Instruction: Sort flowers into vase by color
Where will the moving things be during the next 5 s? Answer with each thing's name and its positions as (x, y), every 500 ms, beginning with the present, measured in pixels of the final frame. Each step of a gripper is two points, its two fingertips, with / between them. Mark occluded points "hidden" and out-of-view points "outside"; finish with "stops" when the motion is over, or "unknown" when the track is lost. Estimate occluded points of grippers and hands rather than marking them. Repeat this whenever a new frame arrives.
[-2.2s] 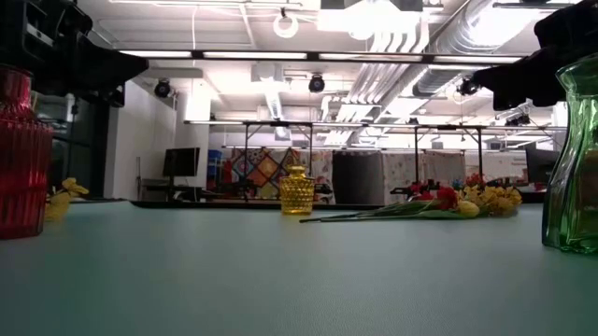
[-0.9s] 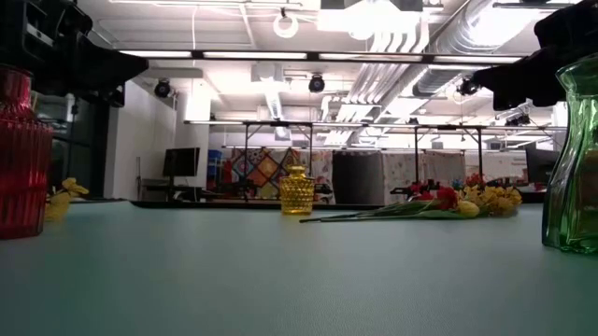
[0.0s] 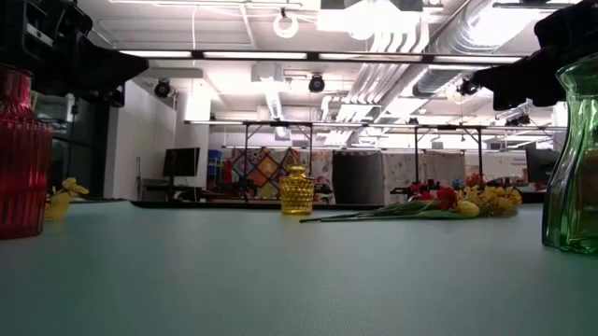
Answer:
robot's left gripper: (148, 67)/(148, 67) (148, 67)/(148, 67) (148, 67)/(148, 67) (148, 67)/(148, 67) (148, 67)/(148, 67) (148, 67)/(148, 67) (147, 33)/(147, 33) (233, 62)/(233, 62) (336, 130)/(340, 130) (358, 192)/(370, 197) (353, 200)/(364, 202)

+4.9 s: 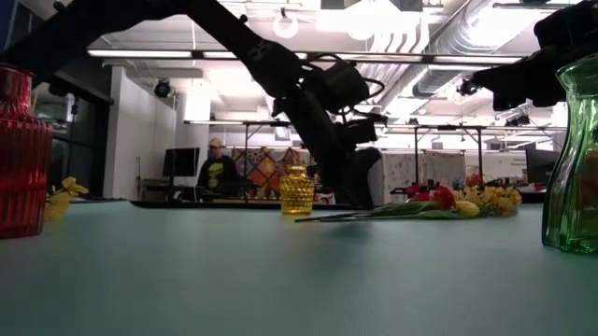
red flower stem: (397, 205) (397, 205) (392, 205) (372, 173) (330, 94) (288, 14) (296, 62) (299, 90) (310, 98) (314, 112) (315, 118)
robot's left gripper: (355, 203)/(366, 206) (342, 213)/(352, 216) (332, 214)/(341, 218) (323, 206)/(324, 206) (317, 119)/(317, 119) (283, 55)/(283, 55) (298, 105)/(298, 105) (296, 126)/(296, 126) (303, 134)/(303, 134) (299, 147)/(304, 146) (295, 138)/(306, 135)

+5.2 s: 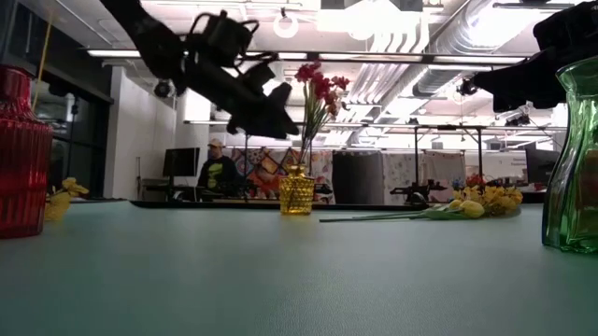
robot's left gripper: (286, 136)/(297, 133) (282, 130)/(284, 119) (245, 146)/(236, 143) (278, 120)/(278, 116) (263, 128)/(262, 127) (264, 134)/(264, 131) (277, 112)/(280, 107) (276, 111)/(280, 107) (273, 113)/(278, 110) (268, 117)/(274, 113) (266, 111)/(273, 109)
robot's right gripper: (474, 83)/(474, 83) (474, 83)/(474, 83) (474, 83)/(474, 83) (474, 83)/(474, 83) (474, 83)/(474, 83) (474, 67)/(474, 67) outside outside outside outside outside

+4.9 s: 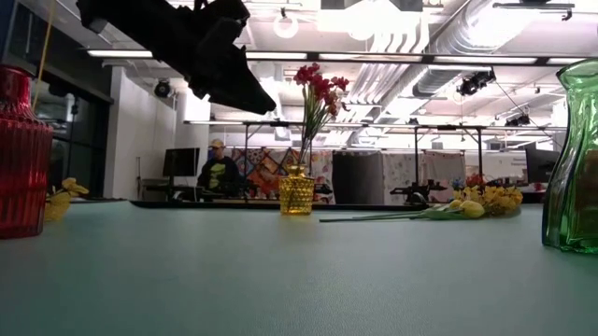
red flower stem: hidden hidden (565, 203) (561, 169) (528, 47) hidden (300, 12) (286, 53) (296, 70) (297, 74) (302, 60)
robot's left gripper: (266, 111)/(273, 109) (266, 112)/(273, 110) (264, 114)/(271, 112) (263, 113)/(270, 112) (259, 92)/(268, 94) (239, 31)/(247, 37) (255, 51)/(255, 56) (248, 74)/(247, 69) (231, 84)/(234, 77) (229, 98)/(233, 88) (229, 97)/(233, 87)
robot's right gripper: outside outside outside outside (567, 50)/(567, 50) (409, 13)/(409, 13) (296, 11)/(296, 11) (286, 54)/(286, 54) (301, 71)/(301, 71) (299, 74)/(299, 74) (305, 60)/(305, 60)

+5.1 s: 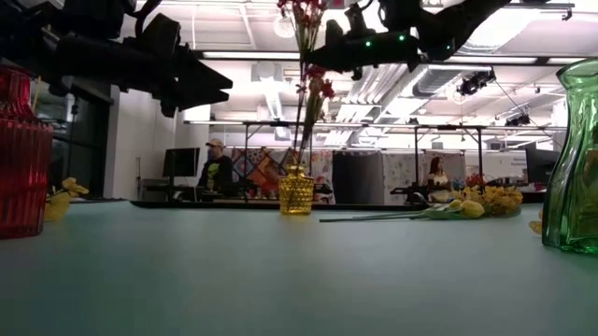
red flower stem: (303, 58) (303, 63) (303, 69) (302, 75) (305, 101) (308, 99) stops
red ribbed glass vase: (11, 157) (11, 157) (11, 157) (11, 157) (11, 157) (11, 157) (11, 157) (11, 157) (4, 161) (33, 159) (41, 159)
robot's left gripper: (229, 97)/(233, 87) (229, 97)/(233, 87) (229, 97)/(233, 87) (229, 97)/(233, 86) (229, 97)/(233, 86) (229, 97)/(233, 87) (233, 94)/(234, 79) (167, 81)/(147, 65) outside outside outside
robot's right gripper: (307, 58)/(307, 58) (309, 66)/(309, 66) (304, 71)/(304, 71) (305, 77)/(305, 77) (305, 91)/(311, 94) (335, 104)/(346, 109) (354, 108)/(364, 114) (366, 119)/(377, 127) (369, 113)/(378, 123) stops

